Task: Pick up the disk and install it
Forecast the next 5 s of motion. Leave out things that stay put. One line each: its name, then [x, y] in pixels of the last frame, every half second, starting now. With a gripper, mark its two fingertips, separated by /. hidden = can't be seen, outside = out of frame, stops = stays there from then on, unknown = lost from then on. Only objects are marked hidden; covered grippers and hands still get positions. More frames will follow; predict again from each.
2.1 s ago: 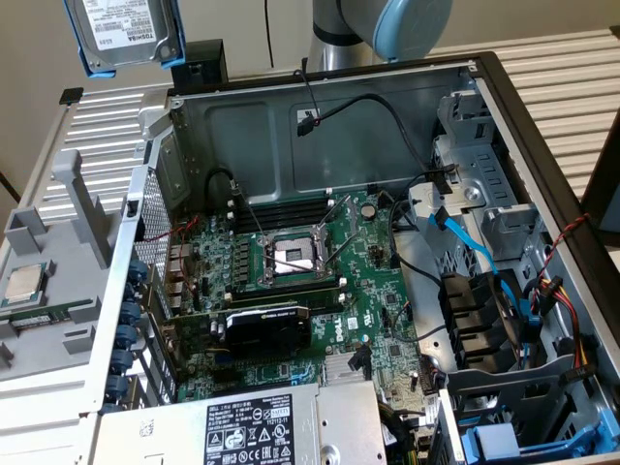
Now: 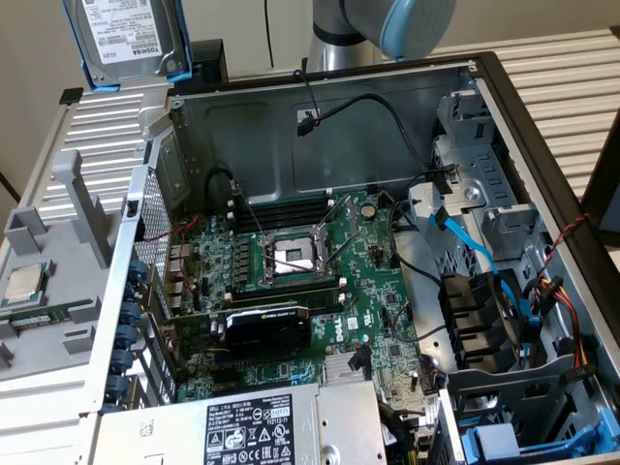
Toshiba hard disk in blue caddy: [127, 15] [132, 18] [137, 21] [143, 24] [150, 26] [158, 29] [167, 31] [176, 33] [184, 36] [192, 40] [200, 43]

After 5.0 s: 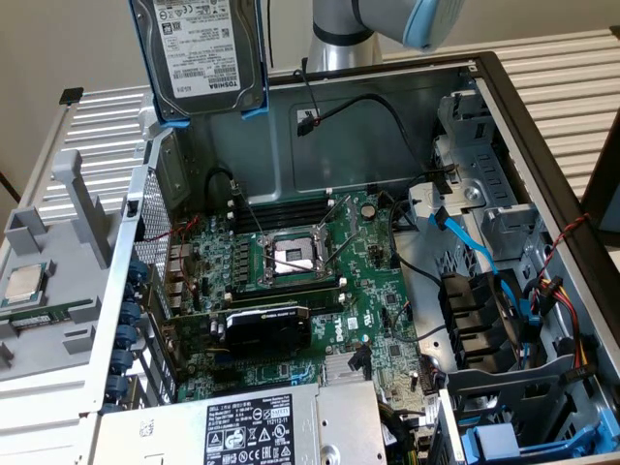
Toshiba hard disk in blue caddy: [200, 43] [204, 47] [206, 50] [209, 53] [212, 55] [217, 57] [234, 58] [252, 58] [272, 57] [280, 61] [288, 65]

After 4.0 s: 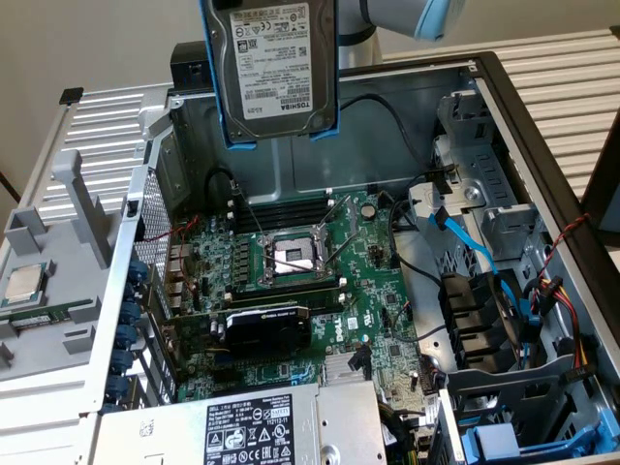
Toshiba hard disk in blue caddy: [272, 57] [280, 61] [288, 65] [296, 68] [303, 73] [308, 80] [314, 86] [320, 94] [327, 103] [337, 108] [349, 111]
black Robotiq gripper: outside outside outside outside outside outside outside [272, 10]/[273, 3] [278, 20]/[279, 11] [290, 28]/[290, 17] [303, 34]/[303, 23]

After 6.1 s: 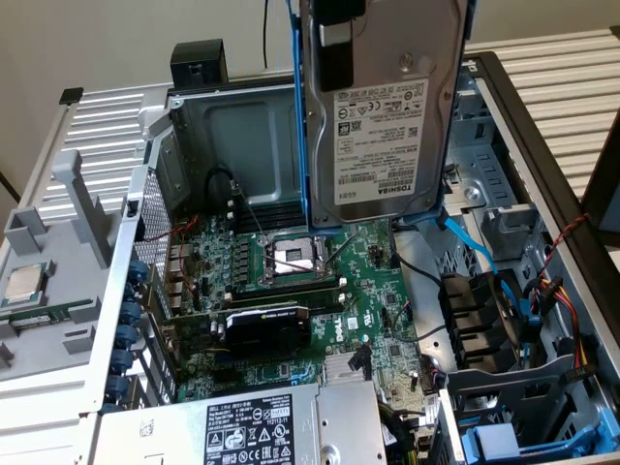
Toshiba hard disk in blue caddy: [381, 119] [402, 116] [425, 115] [445, 113] [449, 112] [449, 112] [450, 112] [458, 108] [466, 107] [472, 112] [478, 119]
black Robotiq gripper: [338, 43]/[336, 32] [363, 41]/[361, 30] [391, 37]/[387, 27] [415, 35]/[410, 24] [418, 34]/[414, 23] [418, 34]/[414, 23] [420, 32]/[415, 22] [428, 24]/[423, 15] [436, 18]/[430, 9] [442, 22]/[436, 12] [448, 27]/[441, 16]

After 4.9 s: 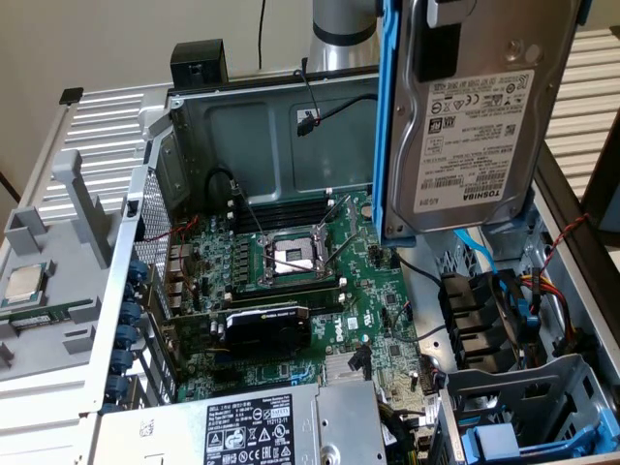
Toshiba hard disk in blue caddy: [477, 116] [483, 129] [489, 142] [496, 156] [505, 176] [513, 199] [521, 224] [529, 249] [537, 274] [545, 285] [554, 292]
black Robotiq gripper: [447, 24]/[440, 15] [453, 37]/[446, 26] [461, 51]/[453, 39] [469, 67]/[461, 53] [479, 91]/[470, 77] [490, 119]/[480, 103] [504, 154]/[493, 136] [519, 189]/[506, 169] [533, 224]/[519, 202] [547, 240]/[532, 218] [561, 252]/[545, 229]

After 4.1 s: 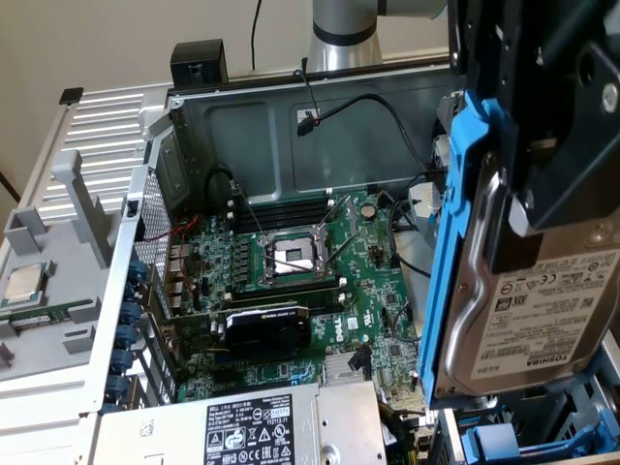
Toshiba hard disk in blue caddy: [539, 279] [547, 286] [555, 294] [564, 301] [569, 307] [570, 310] [565, 305] [563, 301] [563, 299] [563, 304] [562, 309]
black Robotiq gripper: [536, 231]/[521, 208] [550, 243]/[535, 220] [564, 255]/[548, 231] [579, 267]/[562, 243] [586, 276]/[568, 251] [583, 279]/[566, 255] [577, 273]/[560, 249] [573, 268]/[557, 244] [573, 265]/[556, 241] [571, 274]/[554, 250] [569, 281]/[552, 257]

